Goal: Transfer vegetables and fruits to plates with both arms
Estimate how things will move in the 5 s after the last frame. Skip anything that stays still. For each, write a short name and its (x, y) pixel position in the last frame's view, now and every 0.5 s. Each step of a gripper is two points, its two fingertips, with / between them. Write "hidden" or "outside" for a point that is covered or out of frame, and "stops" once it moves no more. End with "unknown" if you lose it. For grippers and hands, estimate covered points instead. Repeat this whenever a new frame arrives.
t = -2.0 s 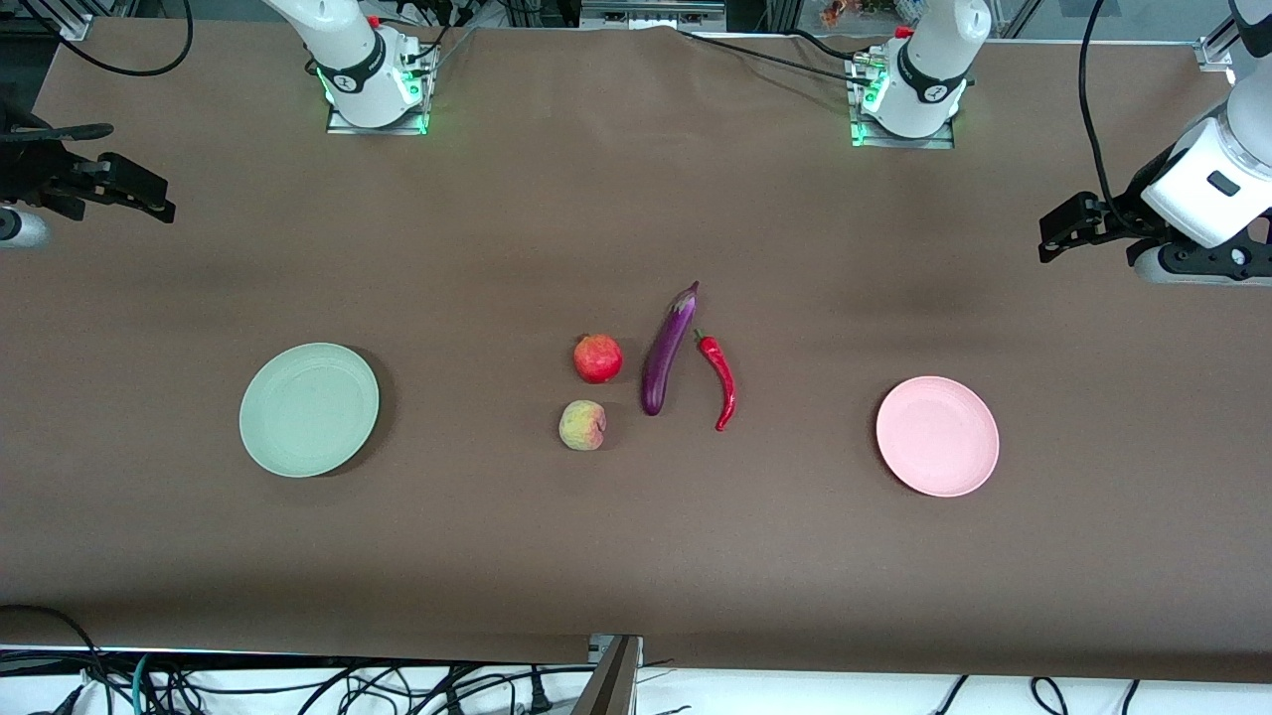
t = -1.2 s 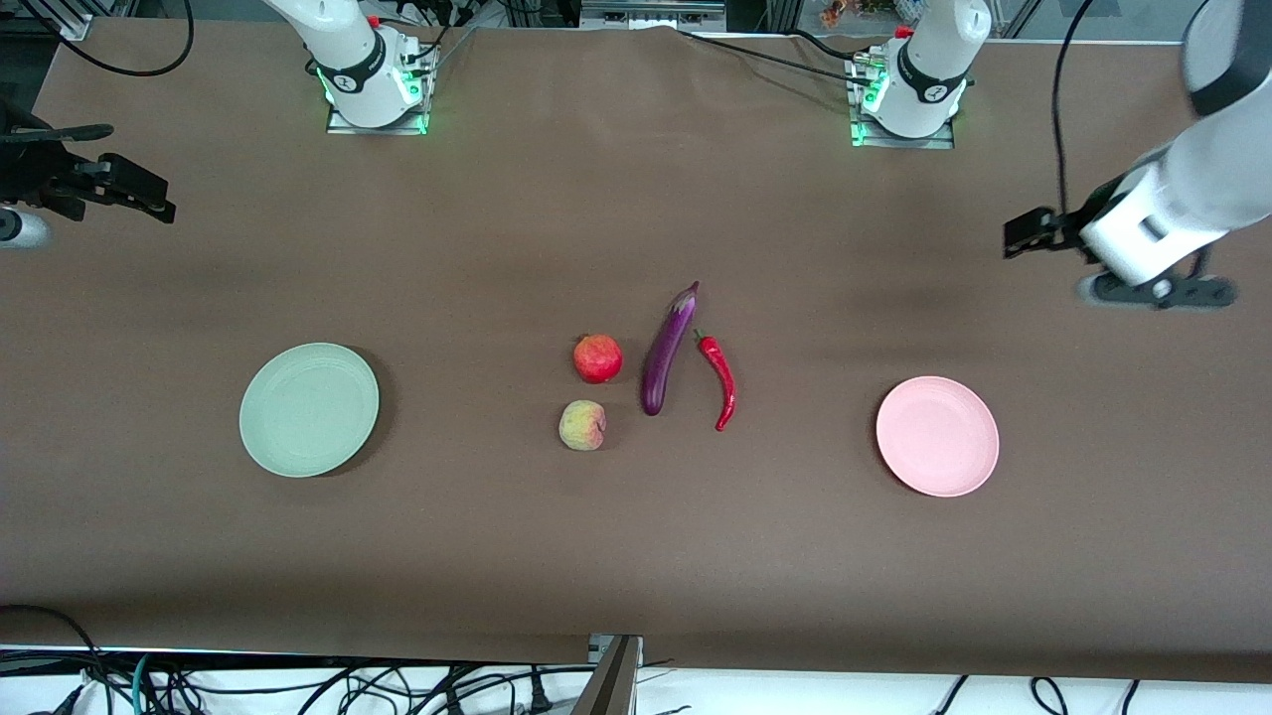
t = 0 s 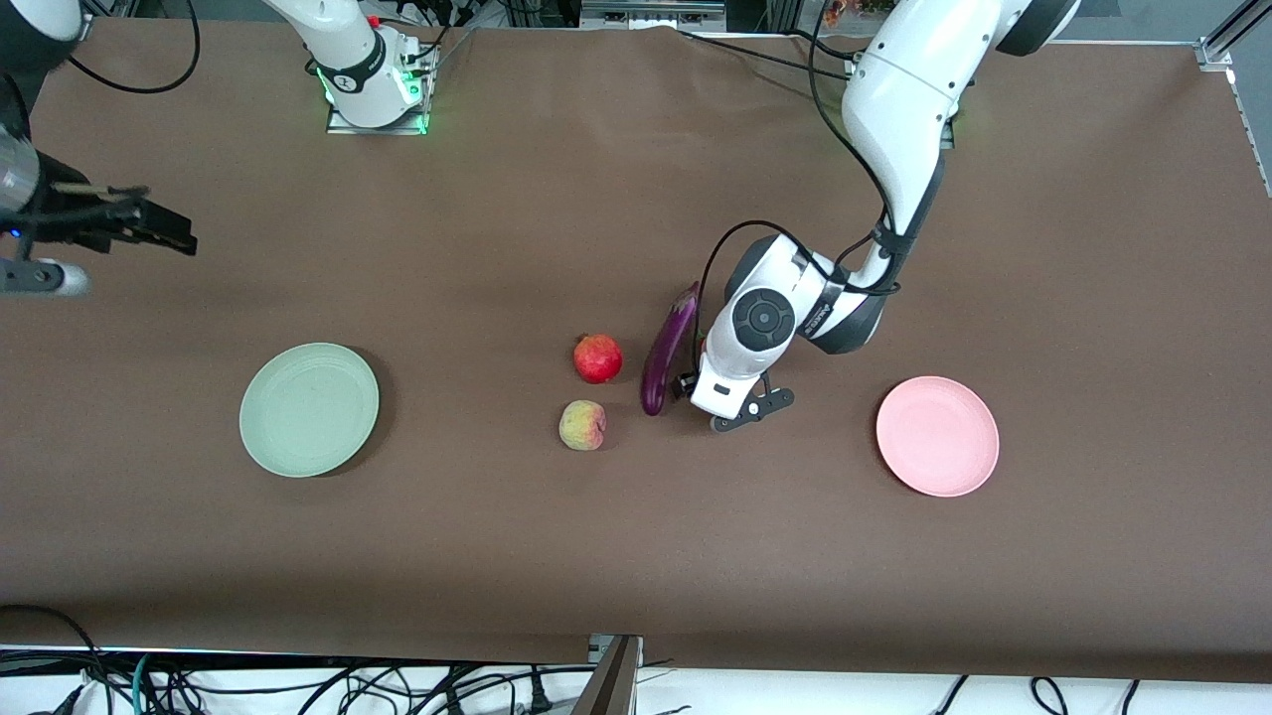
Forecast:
red chili pepper: hidden (721, 380) (809, 395) (898, 418) (918, 426) stops
red pomegranate: (596, 357) (596, 357) (596, 357) (596, 357) (596, 357) (602, 357) (606, 357) (602, 357) (431, 379) (324, 390) (291, 395)
robot's left gripper: (686, 390)/(731, 372) (709, 385)/(719, 381) (793, 397)/(802, 395) (913, 424)/(923, 426) (925, 434)/(935, 437) (921, 432)/(936, 438) (907, 426)/(957, 444) (878, 408)/(930, 427) (793, 384)/(841, 401) (667, 353)/(716, 365) (653, 351)/(692, 358)
robot's right gripper: (112, 246)/(190, 249) (273, 342)/(340, 345) (433, 367)/(489, 378) (544, 372)/(594, 390) (568, 371)/(616, 388) (576, 365)/(624, 380) (582, 361)/(630, 373) (578, 364)/(622, 369) (413, 396)/(460, 392) (291, 407)/(338, 401) (270, 411)/(314, 408)

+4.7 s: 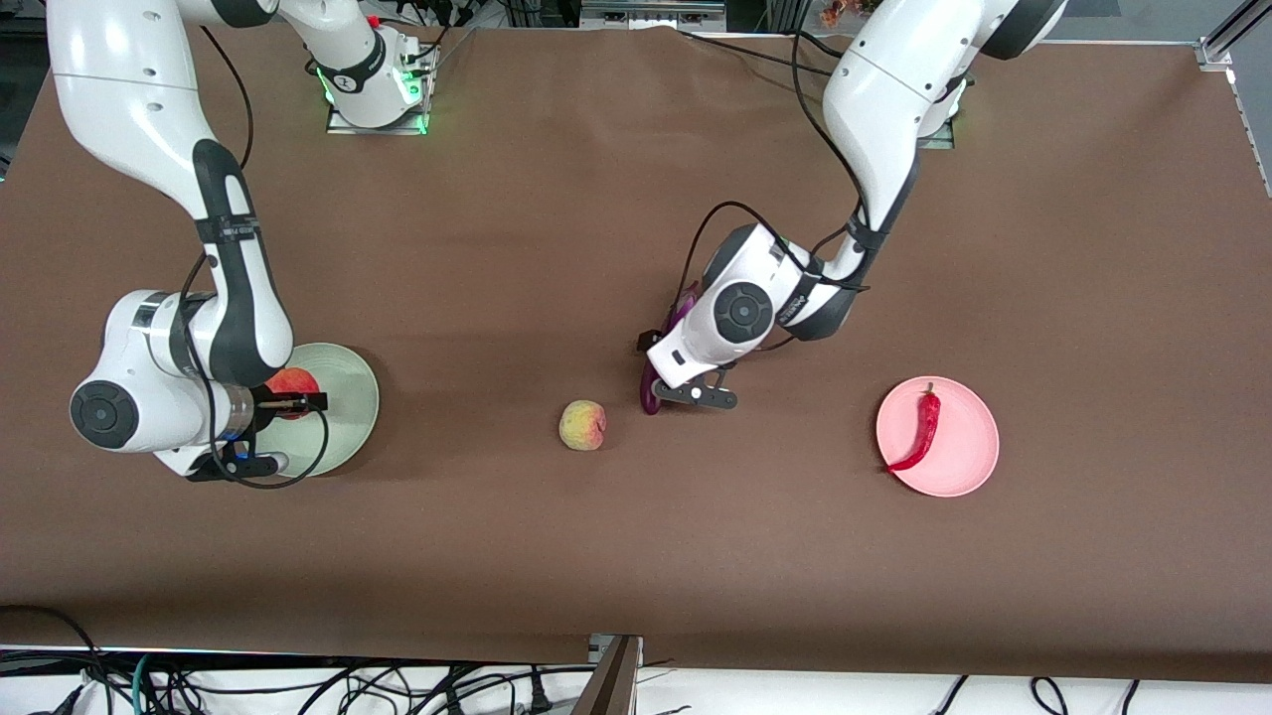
purple eggplant: (668, 352) (671, 352) (675, 352) (685, 355) (822, 407) (889, 413) (950, 417) stops
yellow-pink peach: (582, 425) (582, 425) (582, 425) (582, 425) (582, 425) (582, 425) (572, 424) (468, 413) (356, 386) (343, 380) (334, 375)
robot's left gripper: (655, 352)/(703, 361) (658, 353)/(685, 357) (638, 338)/(682, 345) (658, 351)/(678, 354) (812, 412)/(833, 413) (945, 418)/(966, 424) (932, 417)/(973, 430) (955, 415)/(1016, 434) (1041, 332)/(1123, 352) (1089, 294)/(1175, 291) (1085, 252)/(1168, 246)
robot's right gripper: (274, 406)/(320, 403) (267, 413)/(316, 410) (340, 428)/(398, 421) (452, 417)/(505, 427) (545, 419)/(595, 430) (555, 426)/(604, 436) (562, 435)/(598, 440) (440, 425)/(480, 426) (330, 405)/(371, 405) (316, 406)/(358, 407) (272, 393)/(333, 391)

